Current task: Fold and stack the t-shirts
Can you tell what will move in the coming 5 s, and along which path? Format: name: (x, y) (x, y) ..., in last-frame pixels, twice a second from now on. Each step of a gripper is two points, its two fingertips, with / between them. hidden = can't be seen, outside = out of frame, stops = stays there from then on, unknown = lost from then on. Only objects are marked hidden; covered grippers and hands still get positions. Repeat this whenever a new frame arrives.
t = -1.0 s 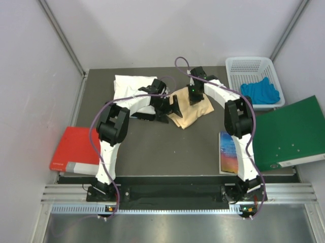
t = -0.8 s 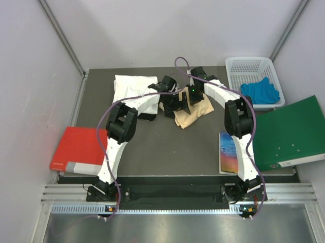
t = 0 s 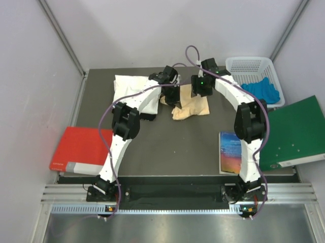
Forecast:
pale yellow t-shirt: (187, 102) (179, 94) (167, 80) (148, 61) (145, 87) (140, 93) (141, 99) (140, 99) (140, 99) (140, 99) (139, 95)
robot's left gripper: (179, 108)/(180, 108) (175, 98)/(176, 98) (162, 74)/(163, 73) (146, 57)/(147, 56) (130, 91)/(130, 90) (123, 102)/(124, 101) (117, 113)/(130, 106) (116, 95)/(129, 88) (113, 89)/(126, 82) (124, 87)/(125, 86) (124, 78)/(124, 78)
robot's right gripper: (192, 96)/(201, 96) (193, 98)/(203, 98) (194, 111)/(204, 112) (193, 114)/(203, 116) (192, 113)/(202, 114) (188, 109)/(198, 110) (168, 86)/(176, 87) (162, 94)/(170, 96) (156, 87)/(162, 92) (152, 86)/(155, 88) (154, 86)/(154, 86)

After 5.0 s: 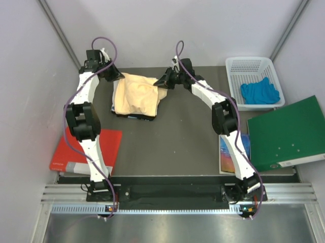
pale yellow t-shirt: (139, 95) (139, 89) (139, 92) (140, 94) (142, 97) (140, 96) (140, 95) (137, 94) (125, 95) (100, 100) (87, 103)
stack of folded white and black t-shirts: (136, 97) (136, 97) (136, 97) (136, 97) (136, 97) (136, 97) (136, 97) (134, 97) (122, 98) (99, 103) (87, 105)
robot's left gripper: (124, 77)/(124, 77) (123, 71)/(123, 71) (114, 82)/(126, 74) (130, 63)/(130, 63) (150, 91)/(150, 91) (148, 66)/(148, 66) (182, 101)/(182, 101) (164, 111)/(164, 111) (148, 109)/(148, 109) (124, 110)/(124, 110) (109, 114)/(121, 110)
robot's right gripper: (154, 85)/(154, 86) (155, 79)/(156, 80) (159, 79)/(169, 86) (172, 88)/(185, 93) (175, 94)/(187, 99) (180, 96)/(192, 101) (192, 93)/(205, 99) (196, 99)/(209, 105) stops

